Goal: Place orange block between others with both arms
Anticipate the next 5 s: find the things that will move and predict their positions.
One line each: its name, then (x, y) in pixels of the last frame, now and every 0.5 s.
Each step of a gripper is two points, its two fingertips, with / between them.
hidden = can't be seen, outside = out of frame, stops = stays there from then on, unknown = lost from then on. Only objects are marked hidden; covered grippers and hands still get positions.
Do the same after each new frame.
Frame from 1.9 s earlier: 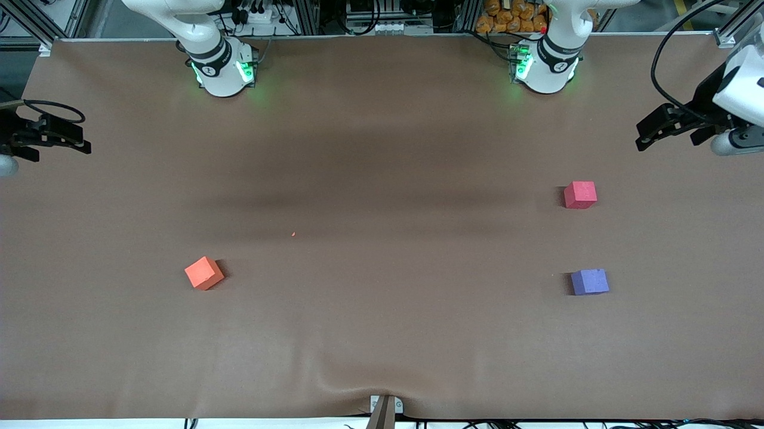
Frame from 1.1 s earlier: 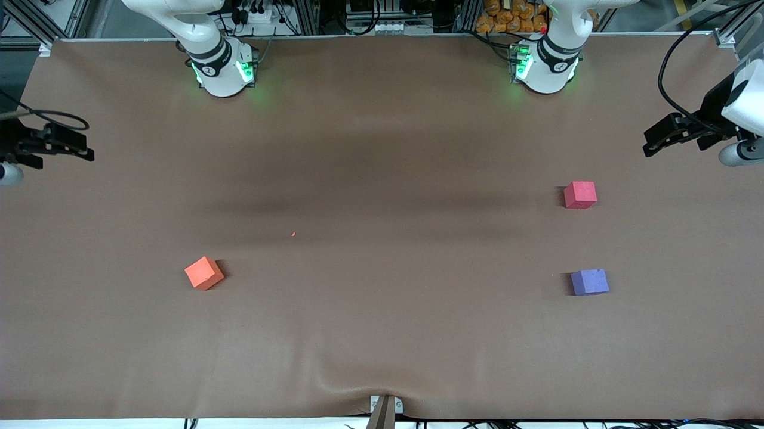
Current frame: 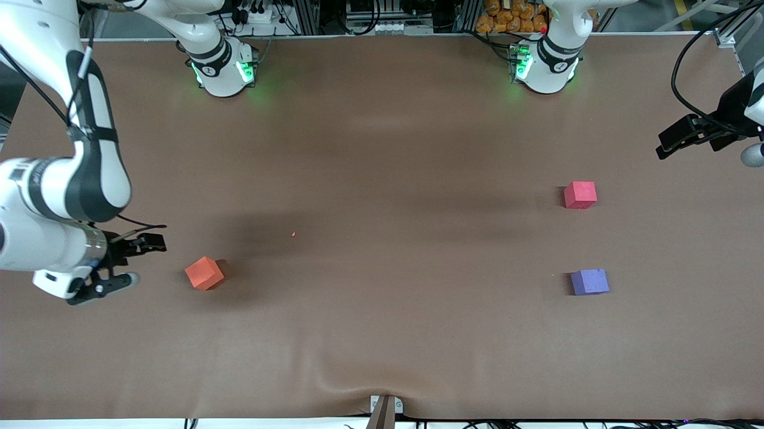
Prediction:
orange block: (204, 273) (204, 273) (204, 273) (204, 273) (205, 273) (212, 276) (259, 269) (346, 244) (401, 217) (419, 206) (423, 207)
robot's left gripper: (661, 155)/(710, 147) (662, 157)/(711, 148) (662, 159)/(712, 151) (661, 160)/(711, 152) (661, 162)/(710, 154) (660, 163)/(710, 155) (660, 163)/(709, 155) (657, 169)/(705, 161) (615, 187)/(659, 182) (563, 196)/(603, 194) (509, 196)/(545, 191)
robot's right gripper: (128, 261)/(163, 248) (169, 268)/(200, 252) (176, 280)/(205, 261) (181, 282)/(209, 263) (185, 282)/(212, 263) (194, 278)/(214, 265) (235, 282)/(252, 272) (345, 241)/(364, 238) (401, 211)/(418, 209) (403, 205)/(429, 200) (392, 218)/(422, 214)

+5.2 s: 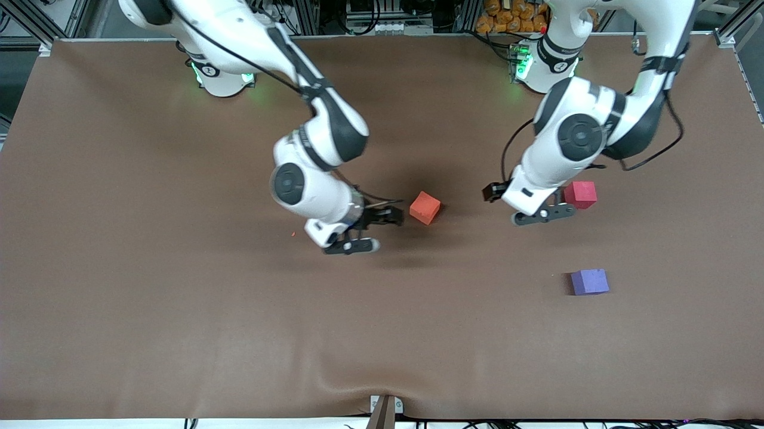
orange block: (425, 207) (425, 207) (425, 207) (425, 208) (424, 211) (424, 214) (480, 224) (570, 224) (599, 223) (596, 228) (590, 233)
robot's left gripper: (492, 199)/(527, 192) (448, 204)/(476, 187) (422, 220)/(444, 196) (421, 219)/(439, 194) (417, 223)/(433, 198) (418, 223)/(429, 206) (479, 235)/(493, 220) (567, 232)/(584, 224) (593, 228)/(611, 225) (590, 233)/(608, 231) (582, 238)/(600, 237)
robot's right gripper: (366, 226)/(397, 222) (262, 220)/(299, 218) (141, 196)/(181, 196) (59, 176)/(106, 169) (16, 165)/(66, 157) (31, 172)/(81, 164) (30, 172)/(80, 164) (34, 168)/(83, 160) stops

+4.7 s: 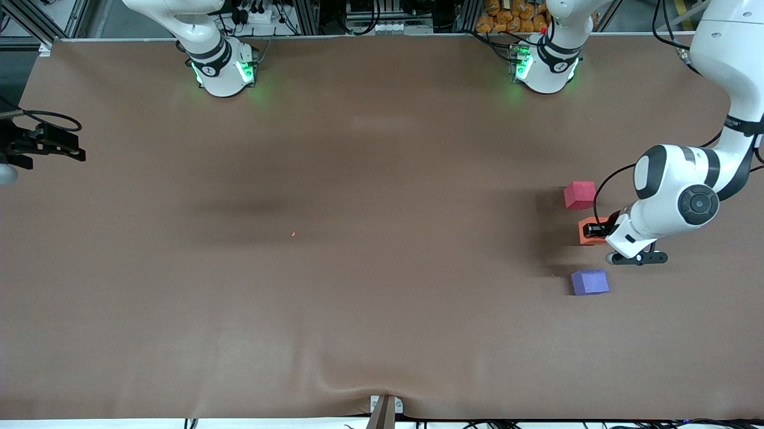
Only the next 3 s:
robot's left gripper: (588, 235)/(606, 234) (580, 238)/(598, 238) (575, 240)/(593, 239) (575, 241)/(593, 240) (578, 246)/(603, 245) (607, 250)/(646, 245) (655, 207)/(702, 197)

